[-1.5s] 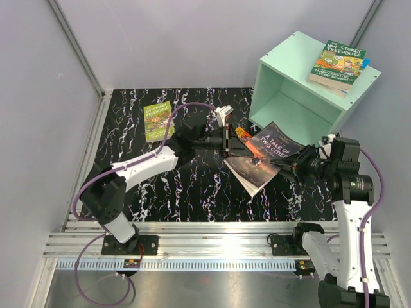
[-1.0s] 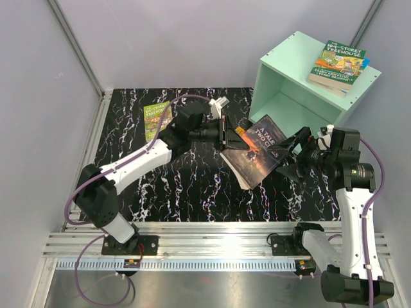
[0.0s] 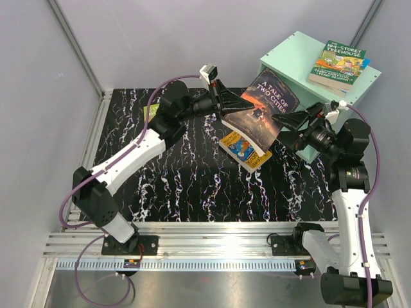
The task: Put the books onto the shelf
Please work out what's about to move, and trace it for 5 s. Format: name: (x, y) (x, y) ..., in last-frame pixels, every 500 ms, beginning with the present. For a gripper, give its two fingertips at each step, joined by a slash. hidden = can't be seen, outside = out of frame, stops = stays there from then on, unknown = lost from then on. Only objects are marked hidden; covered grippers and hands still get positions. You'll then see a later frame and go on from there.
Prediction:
dark A Tale of Two Cities book: (261, 110) (273, 94) (286, 77) (318, 63) (355, 49) (351, 54) (346, 60) (343, 64) stops
robot's left gripper: (253, 106)/(253, 104) (249, 107)/(249, 105) (220, 136)/(230, 128) (190, 165)/(200, 158) (188, 168)/(198, 161) (189, 168)/(200, 161) (189, 168)/(200, 162) (190, 169)/(201, 163) (198, 169)/(209, 163) (198, 173)/(210, 166) (191, 177)/(203, 171)
robot's right gripper: (274, 116)/(274, 132) (278, 109)/(277, 112) (288, 84)/(289, 87) (356, 39)/(355, 43) (368, 48)/(366, 53) (357, 65)/(356, 69) (364, 63)/(360, 87) (367, 87)/(367, 114) (311, 133)/(316, 158) (275, 158)/(283, 181) (245, 141)/(262, 155)

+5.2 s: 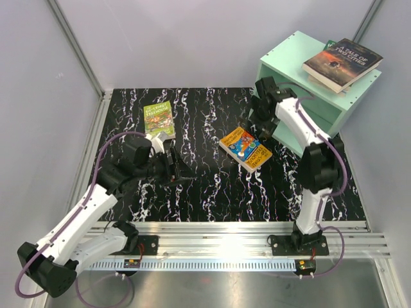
orange and blue Treehouse book: (245, 150) (245, 151) (233, 158) (203, 175) (182, 184) (184, 184) (188, 184) (189, 181) (190, 175) (195, 170) (203, 172)
robot's left gripper: (184, 181)/(196, 175) (173, 186)/(187, 179) (172, 186)/(186, 178) (180, 191)/(194, 183) (164, 180)/(179, 174) (158, 192)/(176, 188) (176, 191)/(184, 188) (183, 188)/(183, 187) (184, 178)/(185, 177) (169, 178)/(185, 169) (171, 157)/(193, 158)
robot's right gripper: (242, 125)/(260, 136) (257, 133)/(274, 143) (255, 146)/(272, 156) (218, 171)/(237, 178) (218, 172)/(236, 183) (198, 169)/(212, 182) (190, 169)/(204, 183) (192, 174)/(207, 186) (193, 174)/(207, 185) (201, 169)/(205, 172) (214, 170)/(218, 173)

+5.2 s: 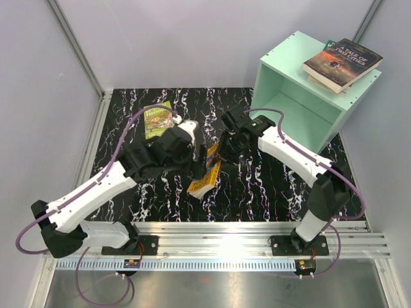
orange and blue Treehouse book: (205, 171) (206, 169) (207, 167) (213, 171) (246, 148) (289, 126) (296, 129) (296, 139) stops
robot's left gripper: (183, 165)/(205, 171) (200, 170)/(223, 183) (203, 174)/(209, 179) (207, 171)/(211, 173) (237, 152)/(240, 153) (282, 132)/(284, 131) (280, 138)/(283, 134) (286, 151)/(297, 144) (253, 131)/(267, 124) (199, 139)/(215, 131) (176, 153)/(192, 147)
robot's right gripper: (211, 166)/(216, 169) (208, 166)/(213, 168) (208, 165)/(212, 168) (206, 135)/(227, 148) (294, 110)/(308, 128) (318, 133)/(329, 149) (317, 129)/(332, 145) (281, 122)/(302, 138) (279, 130)/(302, 145) (254, 143)/(264, 148) (253, 127)/(253, 127)

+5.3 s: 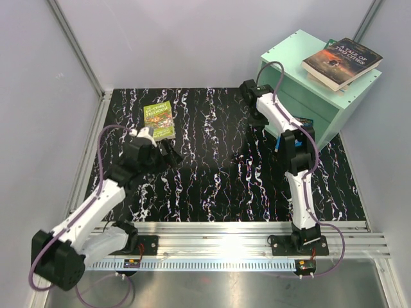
orange and blue Treehouse book: (295, 137) (297, 136) (299, 135) (300, 133) (300, 131) (300, 128) stops
lime green Treehouse book: (159, 121) (159, 121) (159, 121) (159, 121) (159, 121) (159, 121) (159, 121) (159, 121) (159, 121) (163, 125) (182, 141)
robot's left gripper: (164, 165)/(181, 158) (155, 175)/(172, 167) (154, 179)/(171, 171) (149, 189)/(165, 180) (148, 192)/(164, 182) (143, 174)/(162, 164) (124, 139)/(143, 127) (139, 126)/(154, 115) (143, 107)/(157, 97) (144, 105)/(156, 93) (169, 127)/(183, 119)
robot's right gripper: (262, 131)/(262, 131) (266, 140)/(266, 140) (273, 156)/(273, 156) (287, 155)/(287, 155) (285, 145)/(285, 145) (262, 146)/(270, 147) (194, 138)/(212, 144) (182, 121)/(191, 134) (184, 129)/(193, 142) (192, 146)/(203, 158) (200, 155)/(212, 167)

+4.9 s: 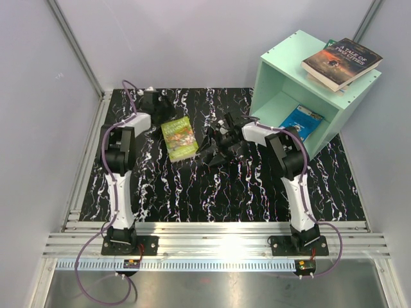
lime green Treehouse book: (180, 139) (198, 155) (198, 155) (197, 155) (197, 155) (196, 155) (195, 150) (195, 144) (195, 140) (196, 137) (192, 134)
robot's left gripper: (164, 122)/(177, 113) (176, 139)/(192, 133) (150, 127)/(166, 117) (173, 172)/(187, 162) (183, 165)/(195, 154) (183, 166)/(196, 154) (177, 161)/(183, 147) (182, 153)/(184, 139) (181, 150)/(185, 137) (184, 143)/(188, 135) (183, 138)/(186, 134)
robot's right gripper: (198, 154)/(210, 165) (208, 158)/(221, 168) (211, 146)/(227, 151) (207, 148)/(222, 155) (204, 160)/(206, 161) (203, 158)/(206, 159) (203, 146)/(206, 148) (201, 142)/(203, 145) (202, 133)/(203, 136) (200, 138)/(201, 141) (197, 136)/(204, 148)

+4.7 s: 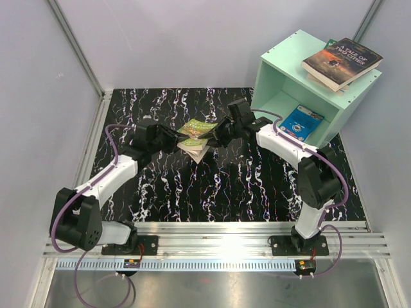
lime green Treehouse book: (196, 137) (189, 131) (222, 131) (262, 130) (284, 126) (293, 124) stops
robot's left gripper: (185, 140)/(187, 136) (179, 131)/(182, 127) (212, 130)/(215, 127) (267, 121)/(269, 118) (281, 120)/(283, 118) (278, 131)/(285, 119) (252, 141)/(260, 129) (256, 128)/(258, 124) (267, 126)/(268, 124) (262, 138)/(263, 137) (271, 125)/(273, 123)
robot's right gripper: (201, 140)/(203, 143) (194, 124)/(209, 140) (237, 127)/(258, 138) (276, 135)/(296, 147) (299, 132)/(317, 145) (296, 130)/(316, 144) (284, 138)/(306, 151) (283, 142)/(304, 156) (284, 142)/(305, 155) (284, 140)/(306, 153) (287, 136)/(311, 148)

